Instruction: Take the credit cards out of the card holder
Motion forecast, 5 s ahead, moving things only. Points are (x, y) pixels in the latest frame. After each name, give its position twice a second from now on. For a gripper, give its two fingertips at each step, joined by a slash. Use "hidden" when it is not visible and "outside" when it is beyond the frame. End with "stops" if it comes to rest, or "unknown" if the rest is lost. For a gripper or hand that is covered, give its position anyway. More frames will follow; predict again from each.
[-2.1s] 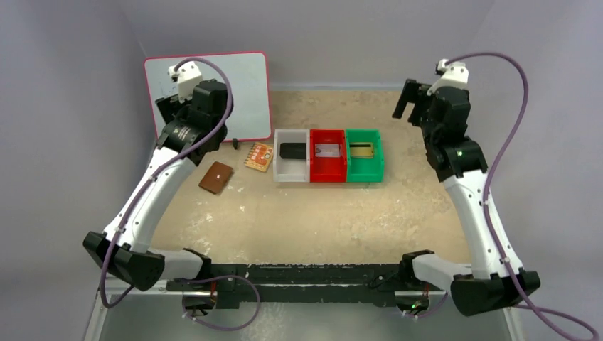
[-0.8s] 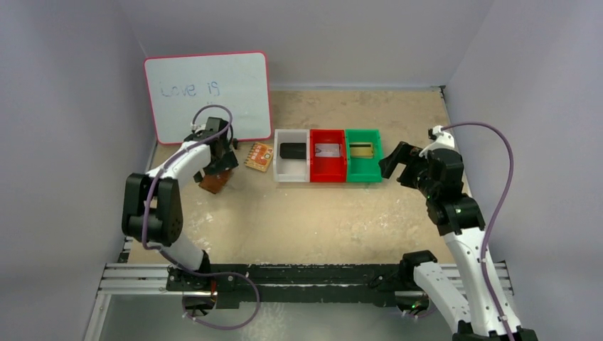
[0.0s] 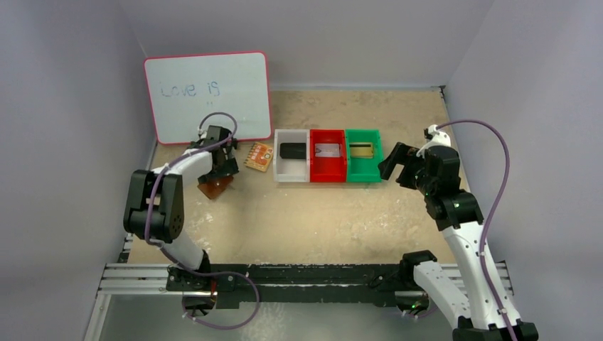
brown card holder: (215, 184) (277, 204) (277, 221) (280, 222) (293, 228) (302, 232) stops
robot's left gripper: (211, 182)/(233, 175) (267, 203)/(285, 194) (264, 207)/(288, 198) (259, 213)/(284, 209) (285, 224)/(301, 221) (279, 223)/(293, 218) (284, 230)/(296, 227) (291, 233)/(297, 231) stops
robot's right gripper: (381, 164)/(407, 171) (375, 166)/(400, 174) (372, 166)/(395, 174) (354, 194)/(371, 202) (346, 203)/(360, 208) (316, 223)/(328, 225) (303, 221)/(313, 223) (304, 224)/(315, 225) (308, 226)/(314, 227) (312, 225)/(312, 225) (325, 224)/(325, 224)

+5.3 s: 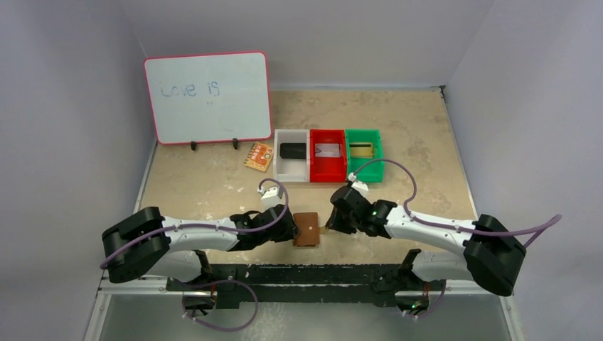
brown card holder: (306, 229) (306, 229) (306, 229) (310, 221) (312, 212) (297, 219) (305, 217) (311, 218) (311, 219) (306, 217) (305, 217)
robot's left gripper: (292, 231)/(298, 229) (292, 230)/(298, 229) (288, 229)/(294, 228) (259, 210)/(281, 202) (249, 209)/(272, 199) (249, 213)/(271, 203) (256, 216)/(279, 208) (270, 219)/(293, 214) (282, 222)/(303, 217) (284, 221)/(303, 217) (295, 215)/(313, 214)
robot's right gripper: (327, 225)/(332, 226) (323, 226)/(326, 226) (324, 226)/(324, 226) (320, 211)/(320, 211) (319, 200)/(319, 200) (304, 207)/(304, 207) (334, 222)/(334, 222) (339, 228)/(339, 228) (336, 227)/(336, 227) (326, 223)/(326, 223) (324, 223)/(324, 223)

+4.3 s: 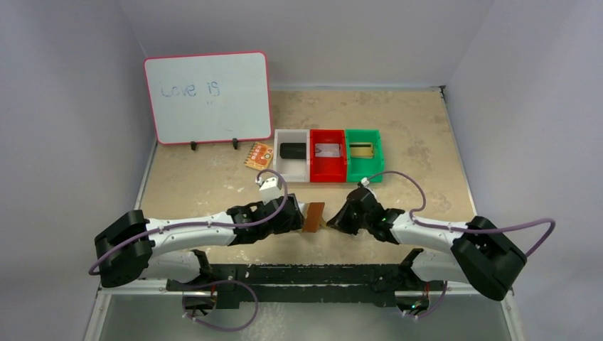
brown card holder: (307, 218) (305, 217) (303, 216) (302, 216) (301, 216) (300, 216) (299, 218) (301, 220) (309, 225) (311, 228) (311, 230)
gold credit card: hidden hidden hidden hidden hidden hidden (292, 215) (296, 218) (305, 225) stops
robot's left gripper: (284, 222)/(303, 218) (285, 217)/(303, 214) (308, 219)/(324, 219) (309, 223)/(322, 223) (309, 225)/(318, 225) (301, 221)/(312, 221) (275, 202)/(291, 200) (283, 213)/(294, 212) (292, 226)/(302, 226) (280, 217)/(299, 214) (271, 201)/(294, 195)
robot's right gripper: (329, 225)/(329, 225) (324, 223)/(324, 223) (328, 223)/(332, 225) (333, 216)/(333, 216) (316, 204)/(316, 204) (313, 216)/(313, 216) (309, 215)/(310, 215) (308, 214)/(310, 214) (309, 206)/(315, 207) (313, 216)/(319, 217) (314, 221)/(320, 222)

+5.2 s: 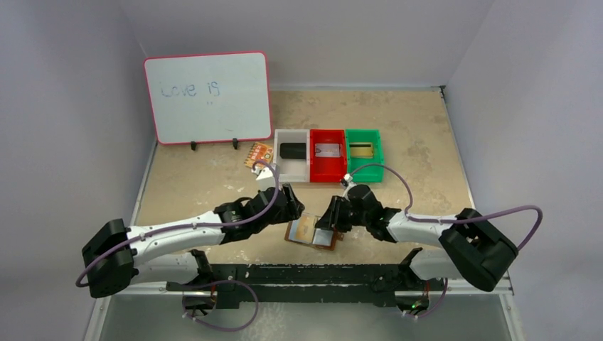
robot's left gripper: (290, 208)/(303, 206) (297, 225)/(303, 224) (297, 225)/(300, 225) (295, 220)/(308, 220) (298, 222)/(305, 222) (298, 226)/(305, 226) (299, 225)/(303, 225) (299, 223)/(302, 223) (298, 220)/(305, 221) (302, 221)/(309, 221) (305, 224)/(308, 224)

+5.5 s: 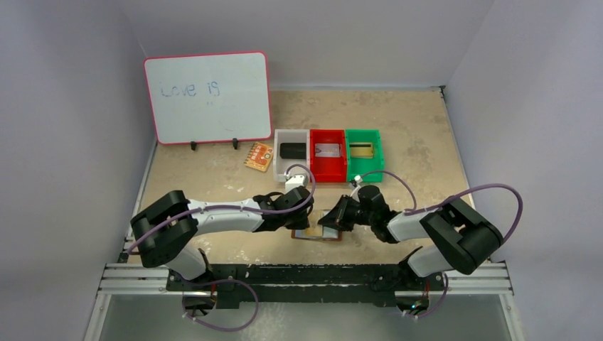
gold credit card: (315, 223) (315, 223) (317, 222) (319, 222) (323, 222) (323, 222) (325, 221) (325, 221) (328, 216) (335, 205) (354, 170)
robot's left gripper: (305, 223)/(307, 223) (307, 221)/(308, 221) (307, 220)/(308, 220) (308, 220)/(309, 220) (308, 220)/(309, 220) (308, 220)/(309, 220) (308, 220)/(309, 220) (308, 220)/(309, 220) (302, 220)/(303, 220) (290, 219)/(296, 219) (283, 212)/(295, 211)
robot's right gripper: (318, 222)/(319, 222) (319, 222)/(321, 223) (322, 221)/(322, 221) (326, 222)/(326, 222) (330, 221)/(331, 223) (327, 221)/(327, 222) (329, 219)/(329, 219) (328, 218)/(329, 219) (331, 212)/(331, 212) (336, 204)/(336, 204) (360, 166)/(360, 166)

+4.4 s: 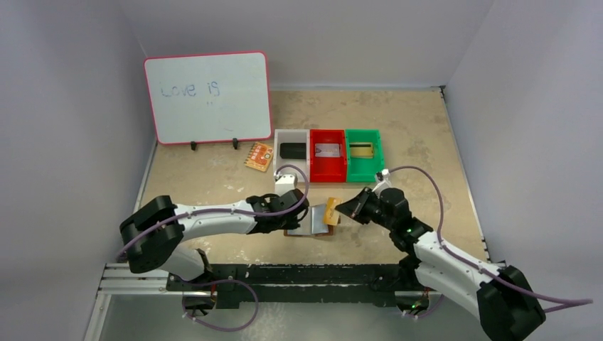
gold credit card: (333, 211) (352, 173) (361, 157) hidden (362, 152) (362, 152) (362, 152) hidden hidden hidden (362, 150)
robot's left gripper: (292, 220)/(296, 220) (285, 213)/(296, 212) (272, 210)/(290, 207) (268, 209)/(287, 206) (262, 211)/(283, 208) (257, 211)/(278, 208) (248, 210)/(271, 206) (248, 210)/(271, 206) (249, 212)/(272, 208) (254, 214)/(276, 211) (257, 214)/(279, 210)
robot's right gripper: (336, 207)/(336, 207) (356, 171)/(356, 171) (366, 157)/(366, 157) (361, 151)/(361, 151) (364, 141)/(364, 141) (361, 144)/(361, 144) (360, 143)/(360, 143) (357, 147)/(358, 144) (360, 148)/(361, 143) (358, 148)/(361, 142) (363, 139)/(363, 139)

